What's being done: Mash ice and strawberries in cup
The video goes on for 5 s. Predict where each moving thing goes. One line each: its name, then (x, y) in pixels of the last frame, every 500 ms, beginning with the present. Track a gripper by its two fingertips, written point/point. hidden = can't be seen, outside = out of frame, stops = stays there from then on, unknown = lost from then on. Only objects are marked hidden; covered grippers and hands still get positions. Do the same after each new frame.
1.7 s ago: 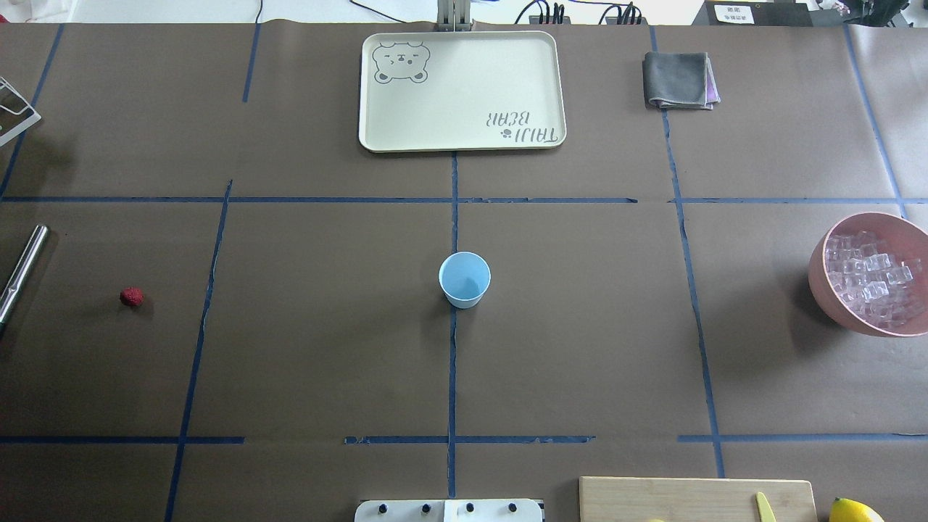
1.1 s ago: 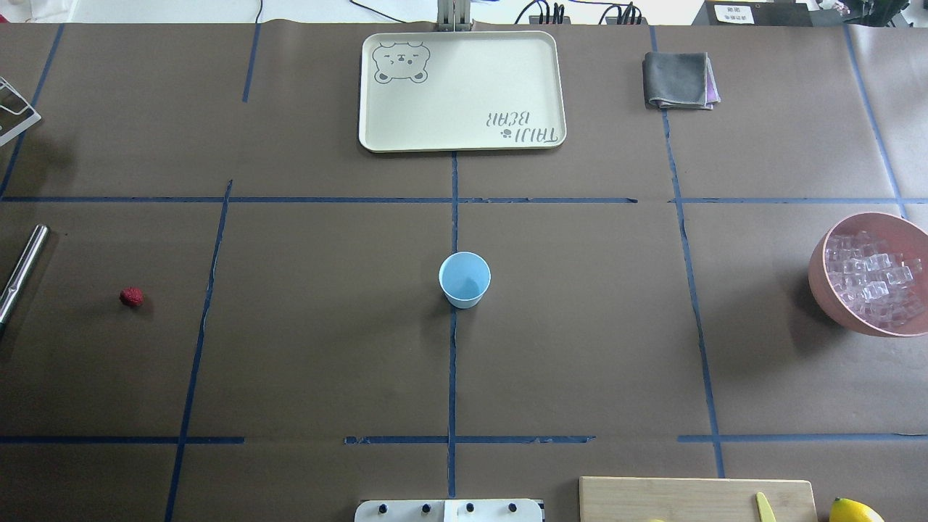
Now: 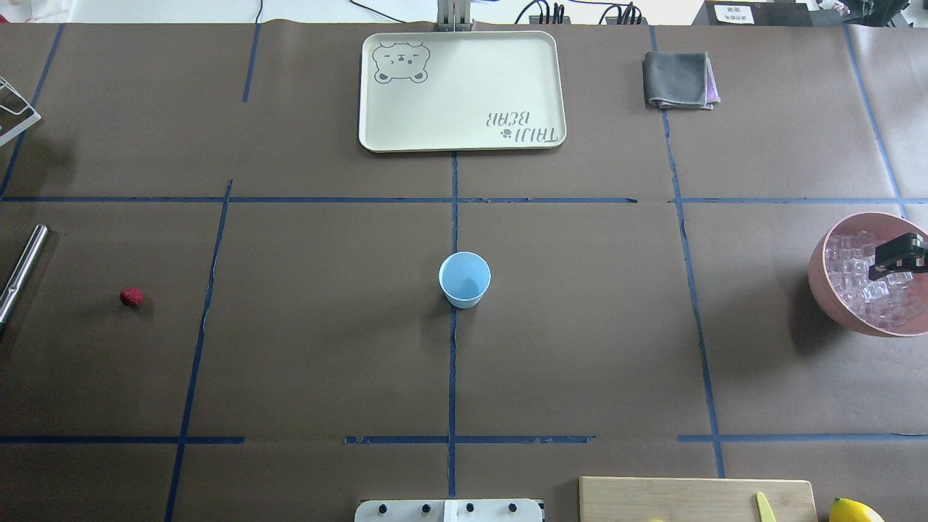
clear ice cube: (854, 271) (854, 271) (853, 271) (833, 256) (812, 241) (791, 227) (638, 235) (479, 245) (454, 259) (465, 271) (457, 280)
robot's right gripper: (873, 274)/outside (851, 278)/(906, 292) (844, 279)/(894, 292) (851, 283)/(884, 292) (858, 280)/(872, 284) (794, 224)/(808, 228) (619, 215)/(631, 222) (475, 235)/(487, 242) (450, 250)/(462, 257) (462, 264)/(475, 271) (451, 259)/(490, 281)

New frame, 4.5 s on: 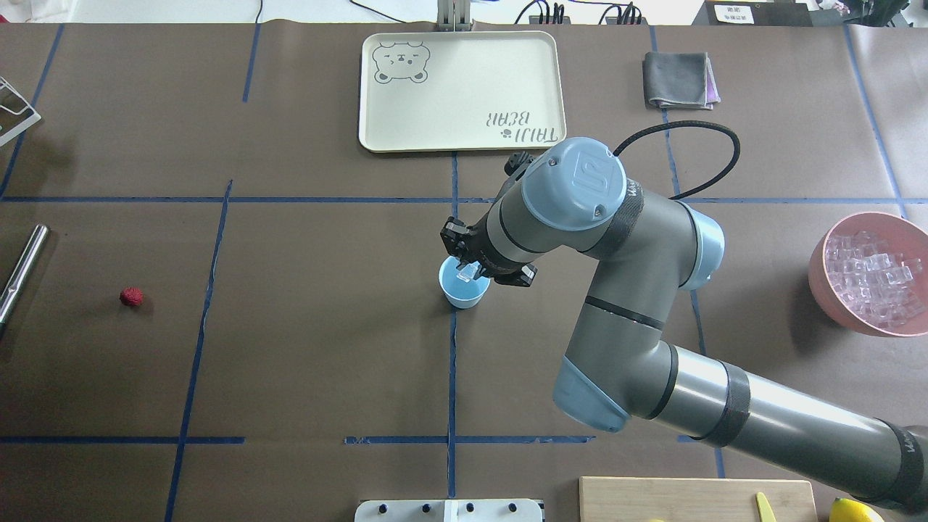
robot's right gripper: (463, 263)/(475, 271) (451, 259)/(489, 281) (510, 237)/(549, 258) (704, 220)/(750, 225) (847, 254)/(906, 241) (862, 265)/(916, 248) (867, 271)/(919, 256) (870, 276)/(919, 262) (873, 281)/(918, 269) (877, 285)/(915, 275) (886, 283)/(899, 279)

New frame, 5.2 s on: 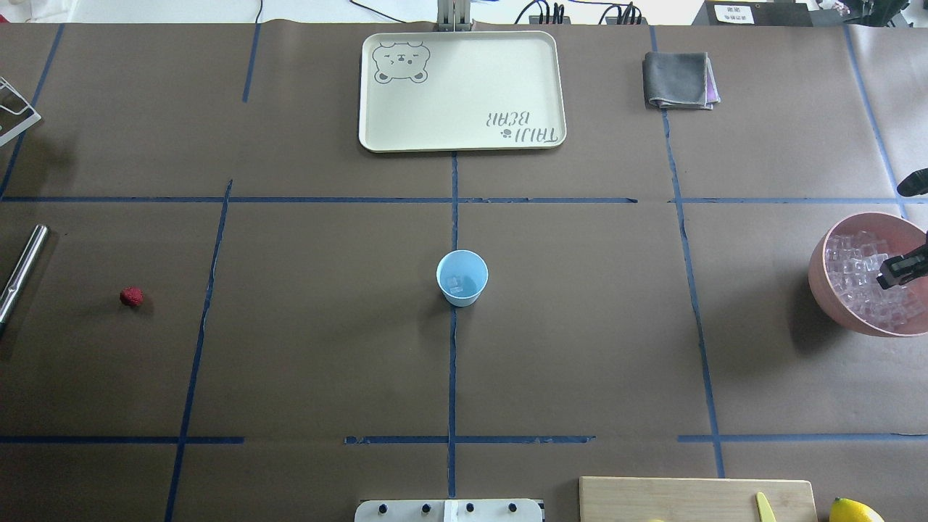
clear ice cube: (886, 281) (874, 290) (777, 260) (577, 269) (527, 272) (491, 275) (460, 278) (464, 284) stops
robot's right gripper: (883, 283)/(895, 280) (873, 292)/(885, 289) (768, 256)/(781, 258) (569, 259)/(582, 265) (468, 282)/(481, 288) (460, 282)/(473, 288) (452, 272)/(485, 287) (449, 265)/(485, 281) (556, 221)/(593, 236) (742, 227)/(789, 230) (854, 263)/(909, 252)

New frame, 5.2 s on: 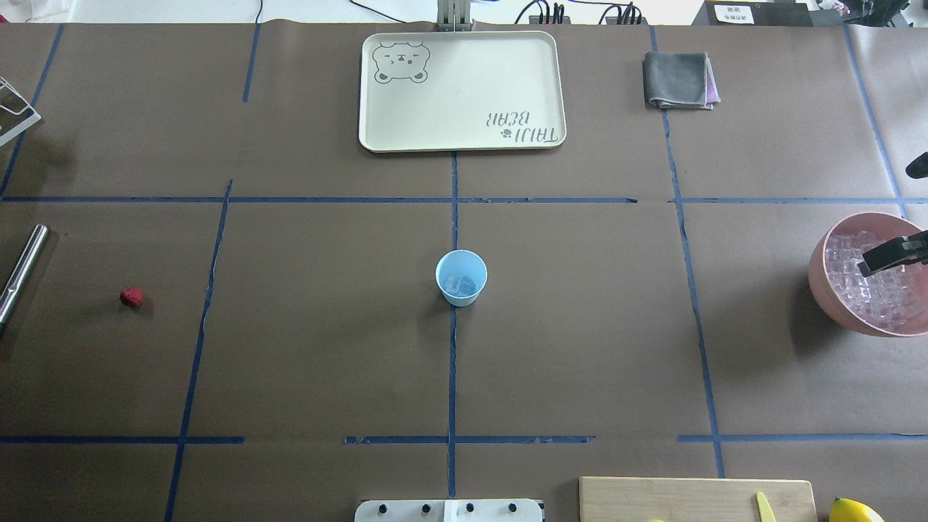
clear ice cube: (877, 262) (877, 262) (877, 262) (871, 261) (860, 257) (764, 226) (663, 239) (565, 254) (467, 269) (460, 280) (461, 281)
robot's right gripper: (862, 270)/(917, 258) (858, 268)/(911, 257) (858, 269)/(907, 260) (867, 269)/(888, 265) (862, 260)/(874, 257) (763, 227)/(776, 229) (552, 238)/(565, 244) (447, 243)/(460, 250) (448, 264)/(460, 270) (444, 263)/(467, 275) (459, 244)/(488, 260)

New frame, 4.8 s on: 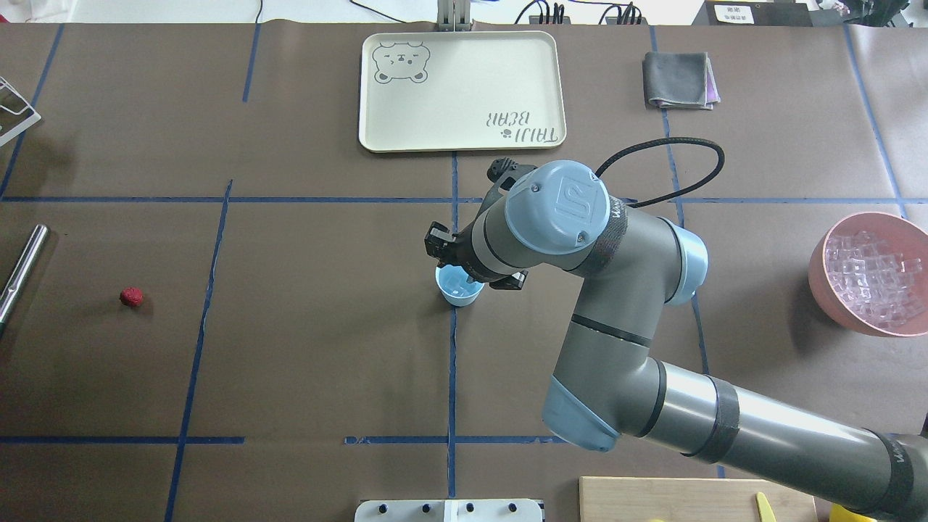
red strawberry: (132, 297) (132, 297) (132, 297) (132, 297) (132, 297) (132, 297) (132, 297) (132, 297) (132, 297) (201, 270) (354, 267)
robot's left gripper: outside outside outside/(41, 232) (94, 278)/(149, 276) (107, 294)/(161, 293) (106, 297)/(160, 296) (104, 299)/(158, 298) (103, 300)/(156, 299) (125, 301)/(147, 300) (198, 271)/(216, 268) (352, 268)/(370, 260)
robot's right gripper: (444, 259)/(471, 273) (512, 209)/(563, 236) (638, 165)/(693, 187) (731, 159)/(788, 172) (754, 164)/(812, 173) (756, 164)/(814, 173) (755, 165)/(813, 174) (755, 165)/(813, 174) (755, 165)/(814, 174) (756, 165)/(814, 174) (763, 174)/(822, 181)

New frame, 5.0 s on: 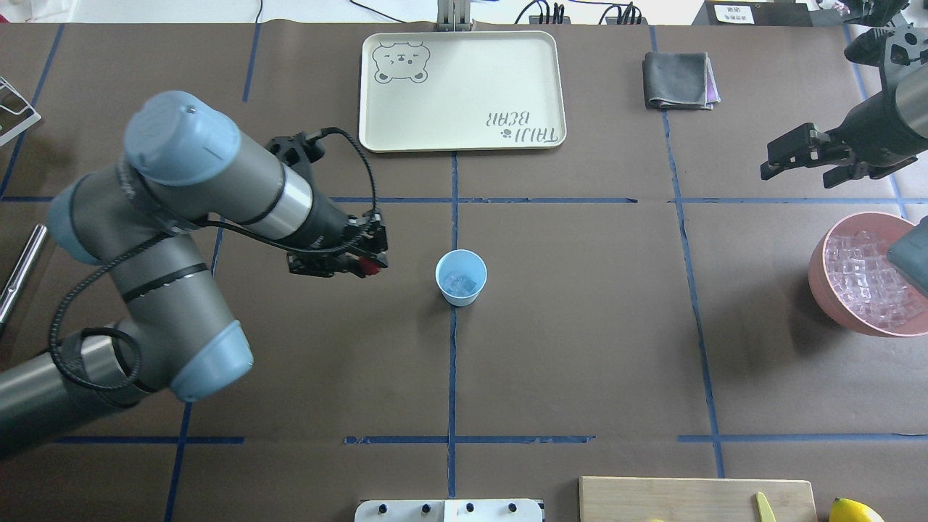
red strawberry: (368, 267) (432, 272) (457, 277) (456, 281) stops
robot's left gripper: (366, 272)/(384, 264) (448, 283)/(467, 275) (447, 274)/(467, 267) (431, 273)/(479, 255) (327, 216)/(381, 198) (142, 202)/(195, 200) (8, 218)/(58, 227) outside/(35, 258) (1, 262)/(47, 266) (6, 265)/(50, 270) (21, 269)/(38, 271)
robot's right gripper: (763, 174)/(822, 181) (763, 174)/(821, 182) (763, 174)/(821, 181) (762, 175)/(820, 183) (777, 173)/(836, 180) (824, 163)/(884, 165) (833, 165)/(893, 165) stops

